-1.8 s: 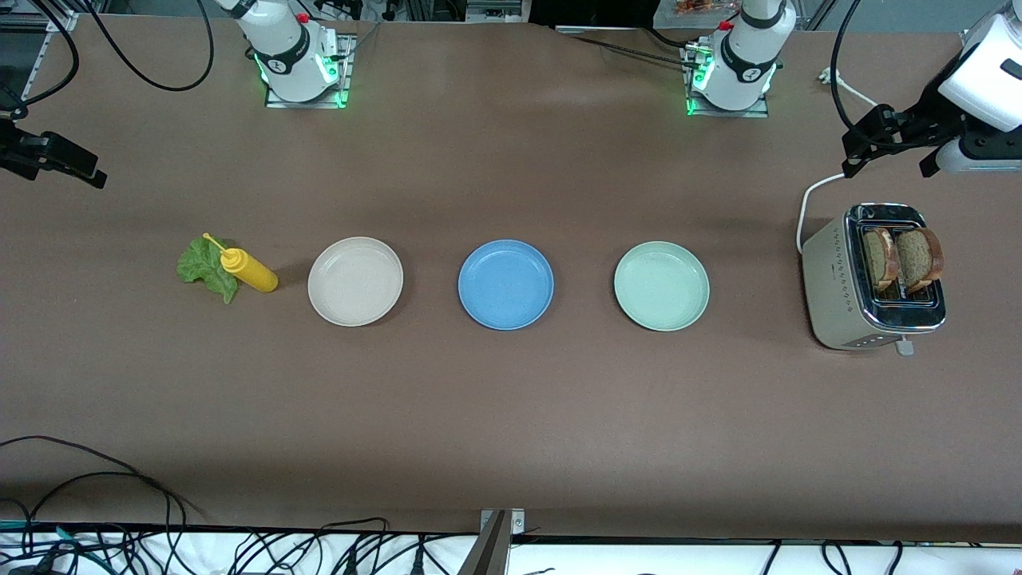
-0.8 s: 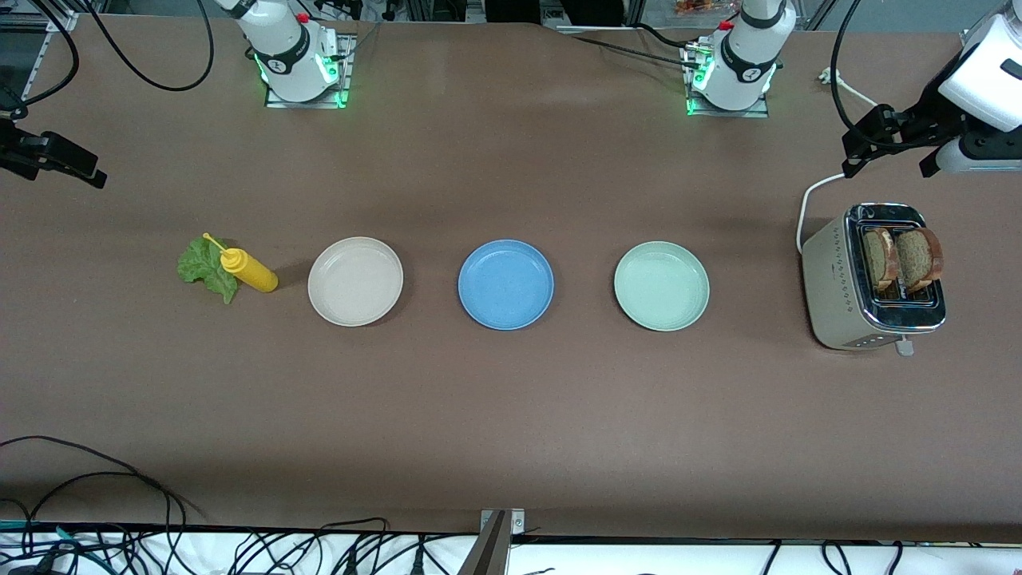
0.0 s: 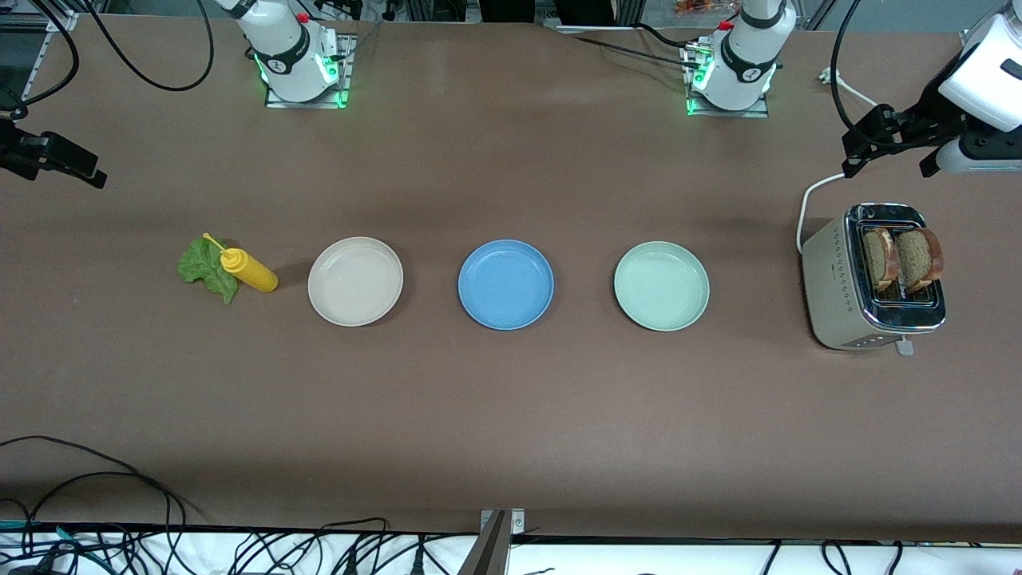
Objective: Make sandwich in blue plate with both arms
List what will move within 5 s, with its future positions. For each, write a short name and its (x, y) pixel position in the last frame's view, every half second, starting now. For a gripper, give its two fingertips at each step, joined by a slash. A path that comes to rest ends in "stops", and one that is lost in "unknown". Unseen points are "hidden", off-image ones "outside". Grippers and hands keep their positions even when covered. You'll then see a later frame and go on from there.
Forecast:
robot's left gripper: (848, 171)/(920, 170) (848, 171)/(920, 170) (849, 171)/(920, 170) (849, 171)/(920, 170) (849, 171)/(921, 170) (849, 171)/(921, 170) (849, 171)/(921, 170) (849, 171)/(921, 170) (849, 171)/(921, 170) (852, 171)/(924, 170) (870, 187)/(941, 184)

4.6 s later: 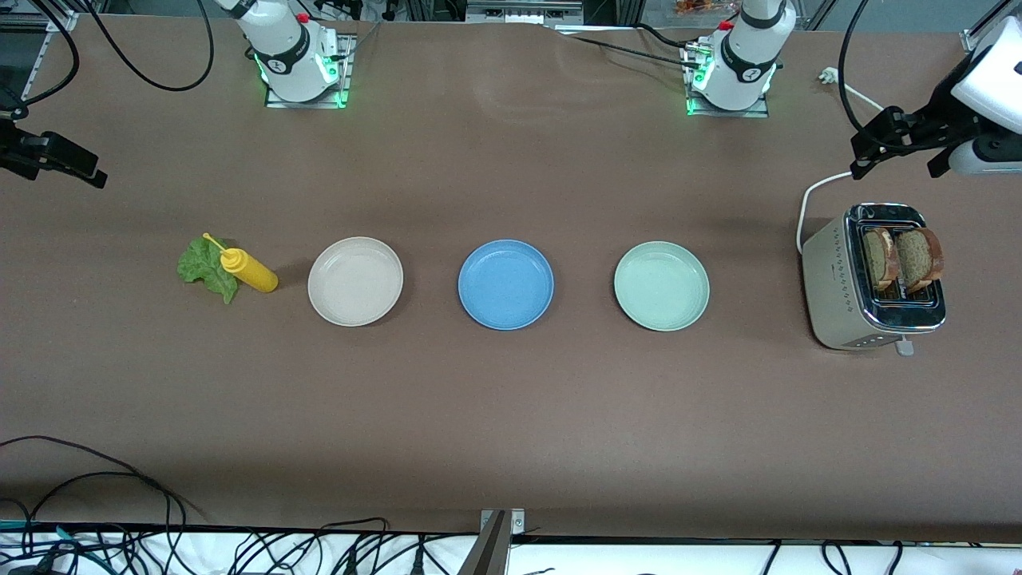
robot's left gripper: (857, 172)/(929, 171) (869, 191)/(939, 187) (879, 210)/(952, 201) (882, 241)/(948, 235) (870, 245)/(929, 244) (861, 249)/(914, 249) (857, 251)/(904, 252) (877, 251)/(888, 253) (884, 248)/(889, 249) (908, 229)/(913, 230) (906, 215)/(911, 216)

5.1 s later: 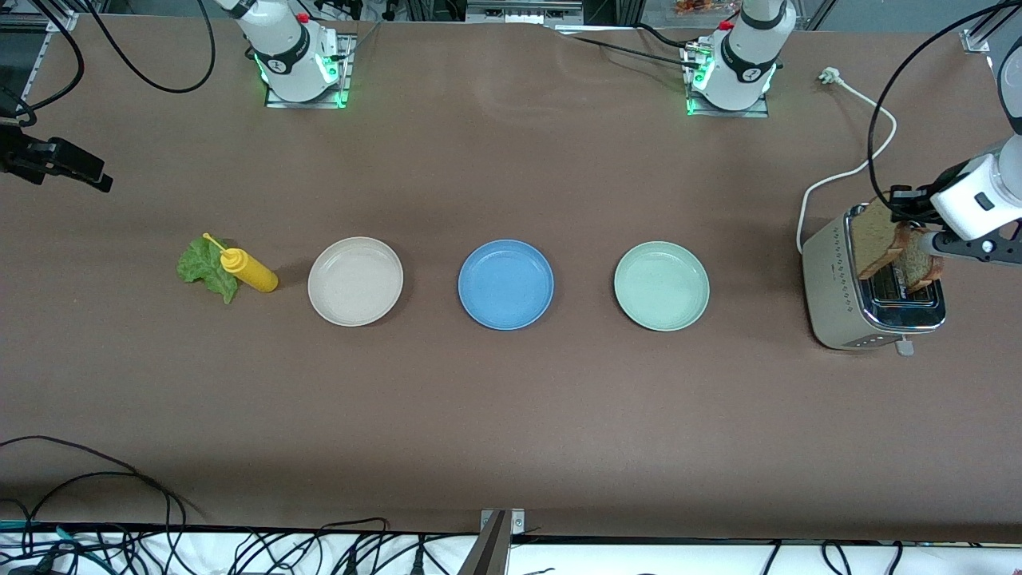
slice of toast: (877, 241) (785, 259) (682, 268) (575, 267) (510, 267) (494, 271) (482, 276) (497, 291) (508, 292) stops
robot's left gripper: (896, 216)/(901, 216) (808, 231)/(812, 232) (701, 258)/(705, 259) (590, 254)/(594, 255) (519, 255)/(522, 256) (490, 260)/(493, 260) (494, 267)/(499, 268) (504, 279)/(517, 281) (520, 296)/(556, 299) (564, 313)/(599, 310) (648, 324)/(683, 319)
robot's right gripper: (44, 179)/(106, 186) (44, 178)/(106, 186) (44, 178)/(107, 186) (45, 178)/(108, 186) (47, 178)/(109, 185) (47, 178)/(110, 186) (47, 179)/(110, 186) (51, 180)/(114, 187) (52, 181)/(114, 187) (53, 181)/(115, 187) (78, 187)/(140, 191)

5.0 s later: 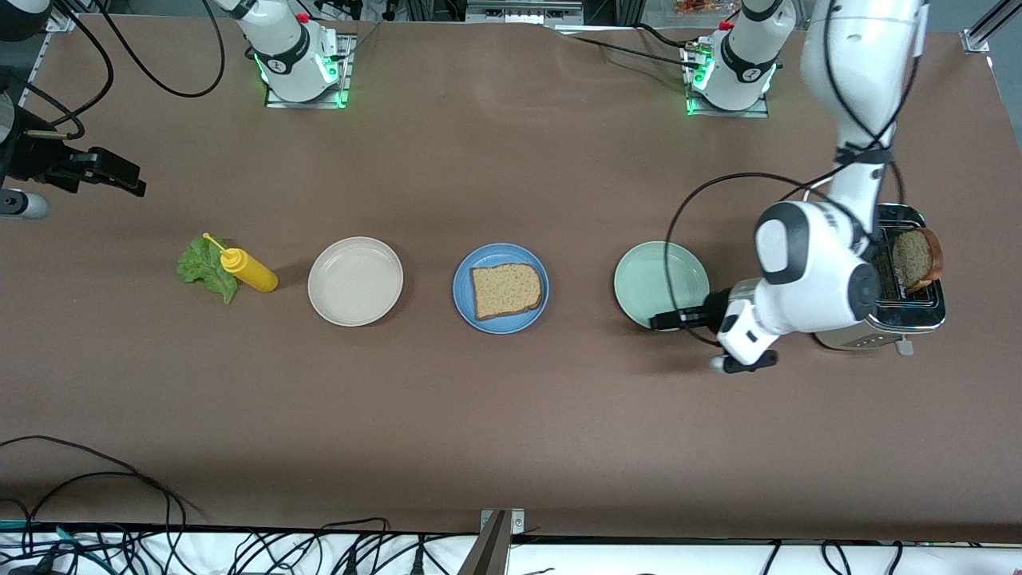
green lettuce leaf: (208, 267) (208, 267) (208, 267) (208, 267) (208, 267) (210, 266) (207, 263) (187, 260) (206, 258) (283, 258) (360, 257)
robot's left gripper: (648, 324)/(683, 319) (732, 307)/(777, 311) (786, 267)/(838, 275) (827, 234)/(891, 245) (862, 202)/(935, 214) (866, 200)/(939, 211) (874, 200)/(949, 210) stops
robot's right gripper: (78, 187)/(140, 191) (84, 206)/(144, 197) (105, 258)/(152, 235) (131, 287)/(168, 262) (168, 289)/(198, 265) (189, 284)/(211, 264) (202, 268)/(204, 266) (177, 260)/(178, 259) (144, 251)/(145, 250) (175, 241)/(176, 240) (319, 232)/(321, 231)

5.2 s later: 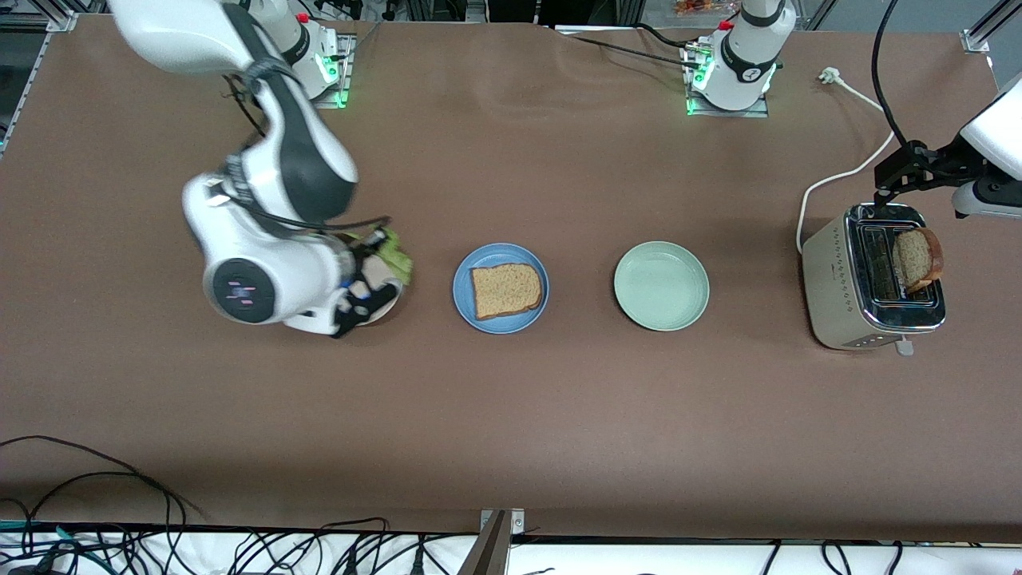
green lettuce leaf: (390, 257) (445, 266) (500, 274) stops
robot's right gripper: (370, 249)/(371, 248) (473, 270)/(474, 269) (501, 265)/(502, 264) (511, 281)/(513, 280) (491, 296)/(517, 281) (470, 313)/(507, 288) (394, 333)/(434, 306) (322, 305)/(367, 278) (275, 281)/(323, 255) (209, 281)/(249, 245) (145, 302)/(173, 257)

